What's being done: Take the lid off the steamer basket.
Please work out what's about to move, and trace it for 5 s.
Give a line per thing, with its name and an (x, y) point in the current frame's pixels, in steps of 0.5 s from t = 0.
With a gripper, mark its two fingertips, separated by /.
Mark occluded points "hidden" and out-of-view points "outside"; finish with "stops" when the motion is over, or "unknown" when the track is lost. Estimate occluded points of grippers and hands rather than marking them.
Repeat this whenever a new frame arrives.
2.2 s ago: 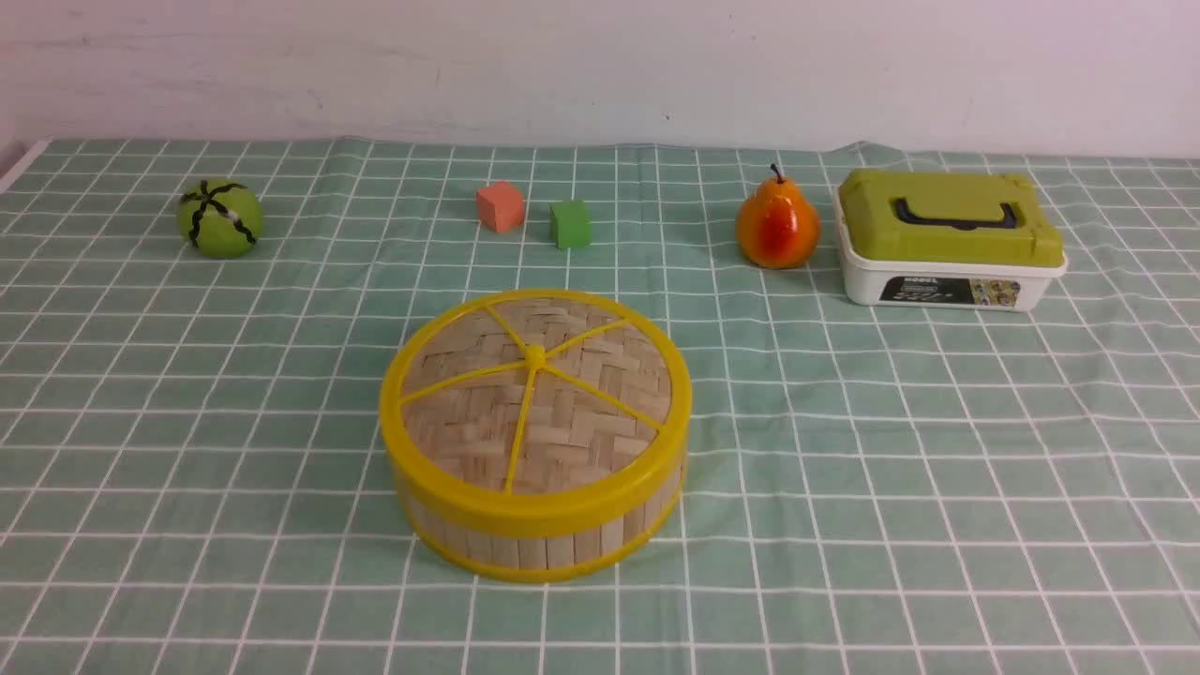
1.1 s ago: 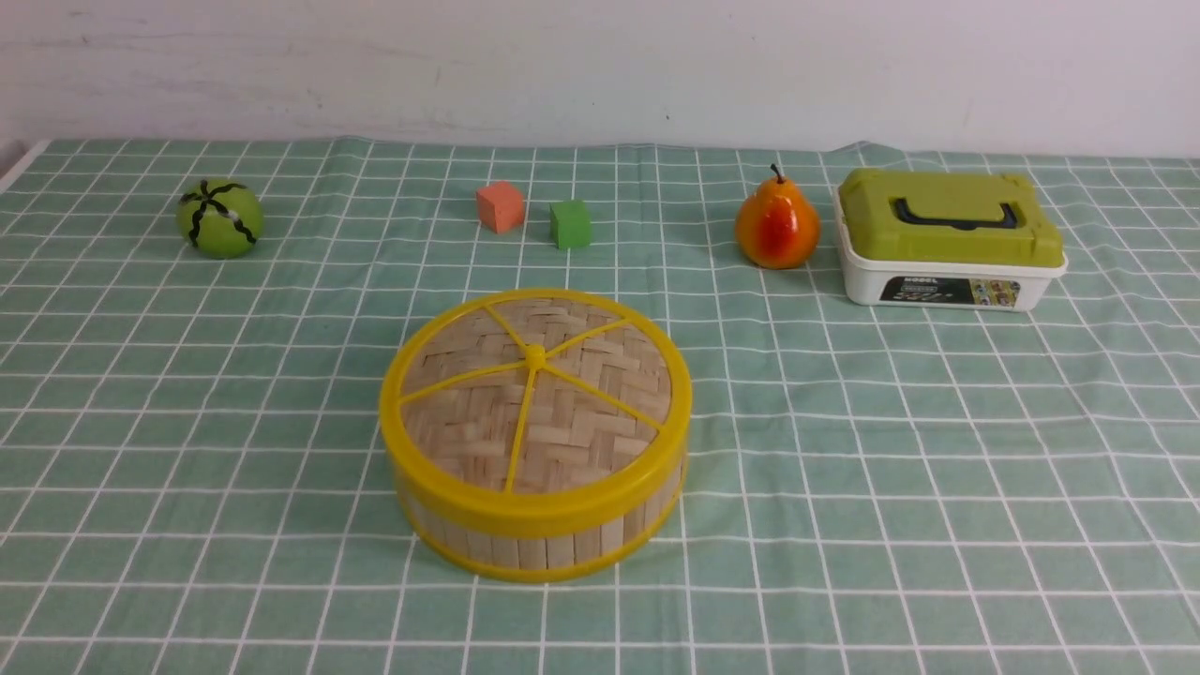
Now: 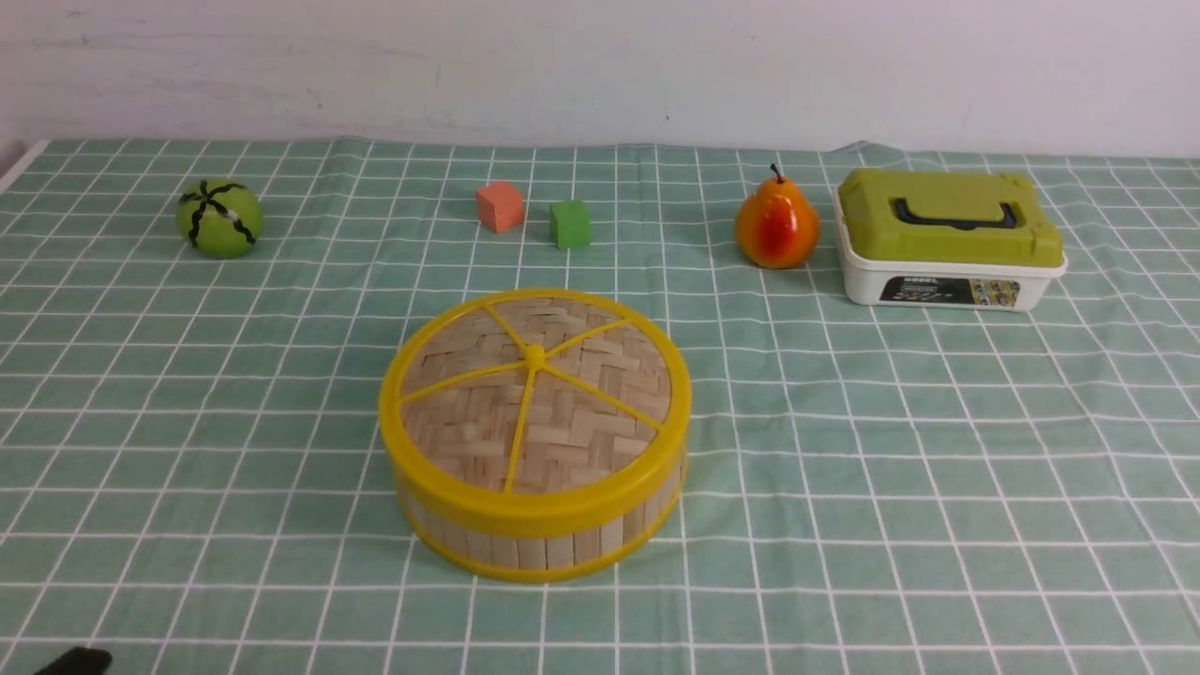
yellow-rimmed woven steamer lid: (536, 409) (536, 409) (536, 409) (536, 409) (536, 410) (534, 411) (534, 411) (529, 414) (514, 406) (378, 358) (200, 354)
robot's left gripper: outside outside (259, 534)/(259, 534) (420, 355)/(420, 355) (485, 340)/(531, 340) (511, 349)/(559, 349) (516, 353)/(551, 353) (524, 357)/(542, 357) (505, 345)/(523, 347) (462, 228)/(481, 230) (155, 288)/(178, 288)

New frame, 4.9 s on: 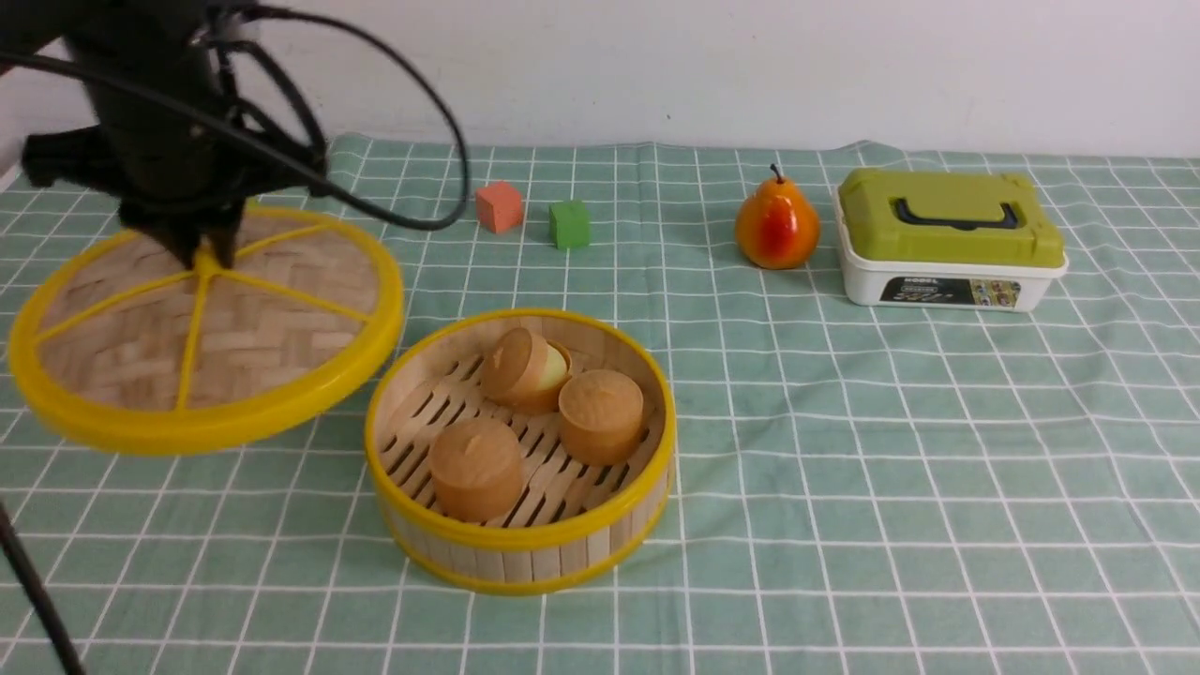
yellow-rimmed woven steamer lid: (206, 328) (176, 458) (194, 512) (204, 523) stops
robot's left gripper: (209, 246)/(231, 247) (164, 389)/(185, 387) (185, 448)/(208, 446) (144, 299)/(191, 293) (8, 301)/(8, 301) (71, 540)/(71, 540) (88, 587)/(88, 587) (66, 574)/(66, 574) outside outside outside

